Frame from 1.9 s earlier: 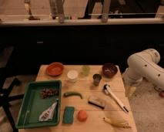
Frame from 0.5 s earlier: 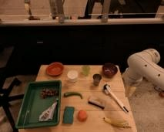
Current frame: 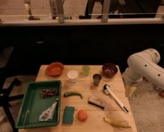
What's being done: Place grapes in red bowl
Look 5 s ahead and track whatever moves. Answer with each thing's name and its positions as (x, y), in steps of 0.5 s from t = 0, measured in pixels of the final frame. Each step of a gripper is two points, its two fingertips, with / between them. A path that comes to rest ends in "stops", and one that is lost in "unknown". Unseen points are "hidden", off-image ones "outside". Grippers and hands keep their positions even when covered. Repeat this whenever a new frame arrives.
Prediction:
robot's right gripper: (126, 96)/(121, 77) (126, 96)/(121, 76) (120, 95)/(115, 74) (110, 95)/(103, 74) (102, 95)/(94, 74) (102, 95)/(94, 74) (90, 97)/(82, 76) (73, 99)/(64, 79) (60, 102)/(52, 83) (54, 104)/(48, 86) (54, 104)/(47, 86)

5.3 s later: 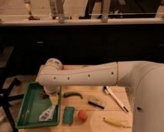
robot's right gripper: (54, 104)/(47, 86) (52, 105)/(47, 86) (46, 105)/(43, 87) (46, 105)/(44, 87) (47, 104)/(44, 87) (46, 103)/(44, 87) (46, 103)/(45, 87) (43, 105)/(40, 89) (44, 106)/(41, 89) (45, 105)/(43, 89) (44, 101)/(43, 94)

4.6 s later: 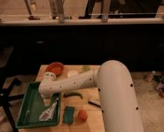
bunch of red grapes: hidden (48, 95) (48, 95) (43, 96) (39, 97) (34, 96) (30, 92) (28, 86) (26, 82) (26, 79) (29, 73)
robot's right gripper: (45, 105)/(43, 90) (44, 100)/(43, 95) (43, 98)/(43, 97) (39, 97)/(39, 96) (34, 96)/(34, 95) (30, 94)/(30, 93) (26, 89)/(26, 88) (23, 82)/(22, 81) (23, 78)/(22, 77) (23, 78)/(23, 77) (24, 69)/(24, 68)

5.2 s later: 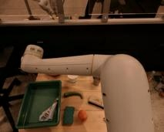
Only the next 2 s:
bunch of red grapes: (31, 69) (39, 66) (43, 64) (48, 65) (52, 65)
robot's right gripper: (25, 66)/(25, 65) (33, 61)/(33, 60) (36, 59)/(36, 57) (42, 59)/(42, 58) (48, 59)/(48, 58)

